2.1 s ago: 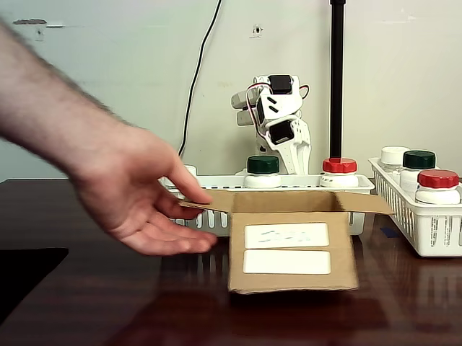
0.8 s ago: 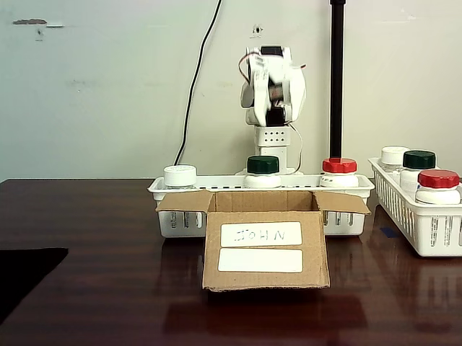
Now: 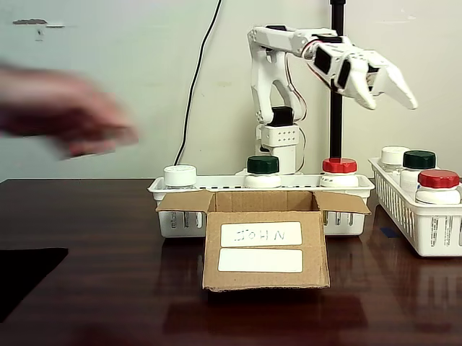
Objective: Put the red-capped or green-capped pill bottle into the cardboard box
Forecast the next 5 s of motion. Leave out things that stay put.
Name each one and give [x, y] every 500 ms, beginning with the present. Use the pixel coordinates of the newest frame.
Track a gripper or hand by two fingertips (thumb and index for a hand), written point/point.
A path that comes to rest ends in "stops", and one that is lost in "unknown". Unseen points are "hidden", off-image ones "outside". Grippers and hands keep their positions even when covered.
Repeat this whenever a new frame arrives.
green-capped pill bottle with yellow label: [263, 194] [268, 192] [243, 185] [237, 211] [237, 218] stops
red-capped pill bottle: [437, 210] [437, 210] [437, 210] [437, 210] [438, 210] [443, 209] [438, 209] [438, 208] [438, 207] [438, 205] [427, 185]
white robot gripper: [373, 108]/[415, 108] [400, 135]/[445, 132] [419, 163]/[460, 161] [414, 179]/[455, 174] [422, 195]/[449, 182] [443, 177]/[453, 172] [426, 169]/[449, 165] [429, 177]/[453, 169] [432, 186]/[457, 174] [435, 191]/[460, 176] [426, 170]/[452, 157]
human hand: [135, 138]/[137, 134] [240, 170]/[252, 151] [231, 170]/[250, 142] [220, 197]/[247, 170] [133, 167]/[163, 153] [0, 157]/[27, 167] outside outside outside outside [180, 197]/[169, 248]

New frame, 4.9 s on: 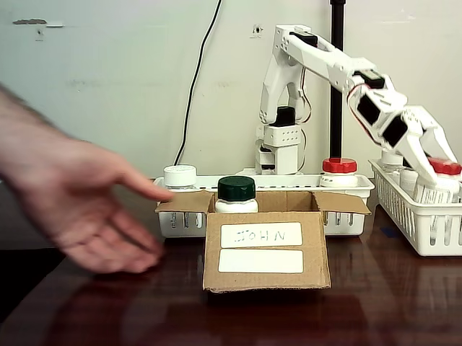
red-capped pill bottle: [436, 198] [393, 132] [305, 107] [290, 168] [286, 200] [289, 214] hidden hidden hidden hidden hidden
white robot gripper: [435, 183]/[459, 168] [388, 117]/[423, 115] [281, 90]/[330, 86] [263, 154]/[310, 150] [255, 176]/[305, 171] [254, 170]/[310, 165] [254, 123]/[306, 119] [258, 91]/[301, 89] [282, 122]/[296, 121] [293, 159]/[302, 159] [299, 180]/[310, 179]
human hand: [173, 197]/[162, 252] [210, 196]/[195, 232] [210, 195]/[198, 239] [205, 194]/[199, 240] [204, 195]/[201, 241] [204, 196]/[202, 243] outside outside outside outside outside

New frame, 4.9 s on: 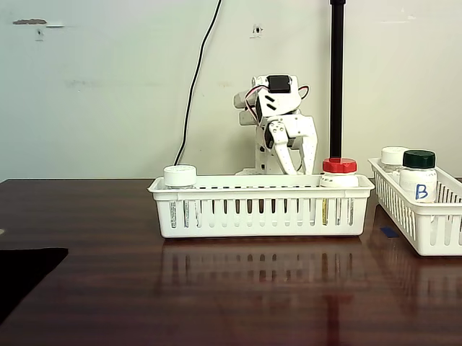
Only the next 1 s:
white robot gripper: [297, 180]/[308, 178] [305, 184]/[316, 181] [307, 185]/[315, 182]

